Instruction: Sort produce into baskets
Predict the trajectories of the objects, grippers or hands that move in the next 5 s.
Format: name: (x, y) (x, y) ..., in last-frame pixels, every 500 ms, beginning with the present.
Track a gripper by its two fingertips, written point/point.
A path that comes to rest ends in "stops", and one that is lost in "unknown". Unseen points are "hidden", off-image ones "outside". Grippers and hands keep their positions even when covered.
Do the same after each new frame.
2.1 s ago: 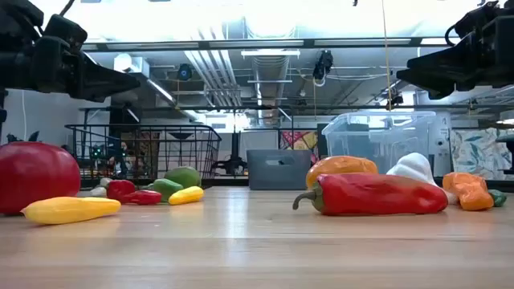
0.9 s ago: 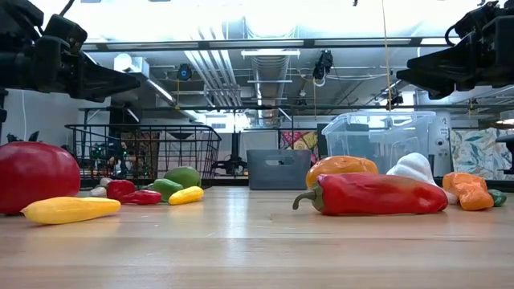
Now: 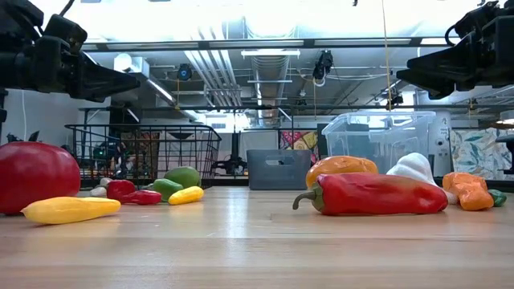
robot's left gripper: (138, 83)/(135, 81) (138, 84)/(135, 81) (138, 83)/(135, 81) (139, 73)/(137, 64) (138, 39)/(133, 27) (138, 29)/(130, 14) (147, 31)/(142, 18) (157, 39)/(152, 29) (160, 23)/(156, 11) (163, 22)/(158, 10) (164, 25)/(160, 14)
robot's right gripper: (405, 78)/(396, 86) (405, 78)/(396, 86) (404, 72)/(396, 87) (398, 42)/(390, 62) (365, 34)/(361, 50) (345, 25)/(342, 38) (352, 28)/(348, 42) (341, 65)/(336, 73) (336, 91)/(327, 100) (345, 132)/(333, 135) (348, 168)/(337, 161)

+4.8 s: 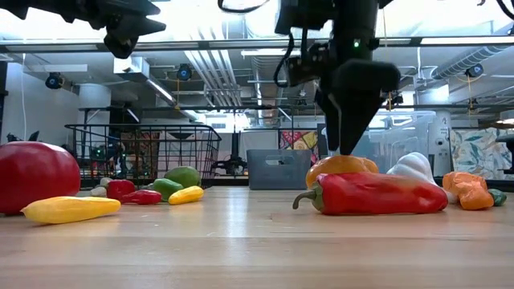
orange-brown potato: (342, 174) (342, 174) (334, 156) (309, 95) (338, 106) (367, 117) (375, 139) (374, 146) stops
robot's left gripper: (164, 25)/(160, 14) (164, 26)/(160, 14) (164, 27)/(161, 16) (168, 34)/(164, 24) (173, 33)/(170, 22) stops
robot's right gripper: (347, 157)/(335, 153) (349, 181)/(338, 172) (342, 162)/(335, 159) (296, 68)/(301, 76) (339, 86)/(354, 87) (365, 115)/(379, 112) (366, 139)/(380, 137) (367, 145)/(382, 143) (367, 145)/(381, 144) stops

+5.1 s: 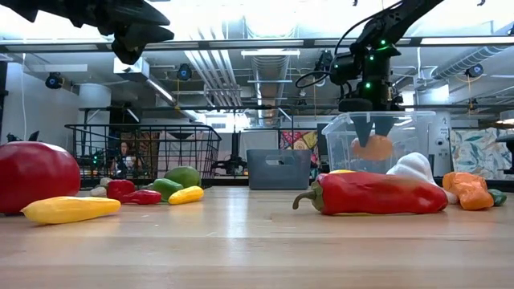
orange-brown potato: (372, 148) (366, 173) stops
green lime: (182, 180) (182, 180) (182, 180) (182, 180) (182, 180) (182, 180) (182, 180) (182, 180) (184, 176) (187, 168) (190, 160)
robot's left gripper: (173, 34)/(170, 24) (173, 34)/(170, 23) (182, 36)/(179, 24) (179, 60)/(172, 49) (181, 114)/(173, 109) (184, 148)/(173, 151) (194, 151)/(183, 158) (192, 166)/(181, 174) (190, 173)/(179, 182) (189, 173)/(180, 181) (197, 148)/(190, 153)
robot's right gripper: (364, 145)/(378, 145) (356, 135)/(372, 136) (333, 68)/(343, 78) (330, 36)/(336, 54) (333, 36)/(338, 54) (334, 39)/(339, 57) stops

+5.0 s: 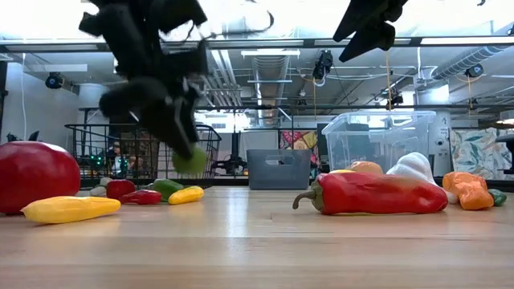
green lime: (190, 160) (178, 97) (166, 96) (164, 123) (172, 140) (169, 150) (165, 160) (169, 170) (173, 179) stops
robot's left gripper: (197, 148)/(190, 153) (188, 68)/(186, 69) (164, 103)/(167, 102) (163, 131)/(159, 131) (177, 137)/(178, 136) (171, 149)/(173, 148) (168, 153)/(170, 153) (168, 153)/(170, 153) (173, 126)/(175, 124) (158, 80)/(157, 70) (155, 64)/(151, 46)
robot's right gripper: (335, 42)/(340, 60) (333, 42)/(338, 60) (332, 44)/(337, 62) (331, 45)/(337, 62) (331, 45)/(337, 62) (333, 49)/(338, 66) (333, 50)/(338, 67) (333, 49)/(339, 67) (333, 49)/(338, 67) (332, 55)/(338, 72) (335, 58)/(334, 76)

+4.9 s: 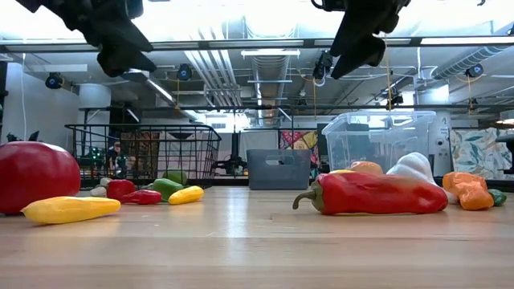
small green pepper: (165, 190) (165, 190) (165, 190) (165, 190) (183, 153) (201, 117) (232, 88) (256, 105) (267, 130) (270, 130) (266, 137)
robot's left gripper: (154, 67)/(150, 50) (162, 74)/(155, 57) (177, 134)/(167, 131) (174, 179)/(164, 184) (168, 192)/(163, 195) (191, 148)/(186, 149) (245, 64)/(247, 64) (266, 105)/(270, 106) (268, 129)/(272, 130) (268, 128)/(271, 128) (263, 133)/(266, 133)
robot's right gripper: (333, 57)/(333, 76) (329, 60)/(328, 76) (327, 50)/(325, 68) (328, 47)/(325, 65) (327, 47)/(325, 66) (328, 46)/(325, 64) (335, 20)/(332, 37) stops

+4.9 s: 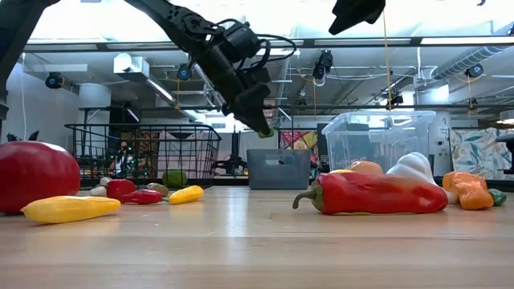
small green pepper: (265, 132) (270, 159) (275, 181) stops
long yellow corn cob: (358, 183) (358, 183) (358, 183) (358, 183) (358, 183) (358, 183) (358, 183) (358, 183) (358, 183) (358, 183) (349, 172)
robot's left gripper: (263, 132)/(266, 132) (262, 144)/(266, 144) (260, 141)/(265, 141) (241, 81)/(242, 77) (194, 25)/(190, 14) (173, 24)/(170, 12) (170, 37)/(167, 27) stops
robot's right gripper: (335, 17)/(332, 33) (335, 17)/(332, 33) (335, 17)/(332, 33) (333, 42)/(331, 55) (338, 71)/(335, 79) (340, 126)/(335, 123) (348, 164)/(342, 154) (351, 183)/(345, 168) (344, 183)/(340, 170) (342, 186)/(339, 175) (346, 187)/(344, 181)

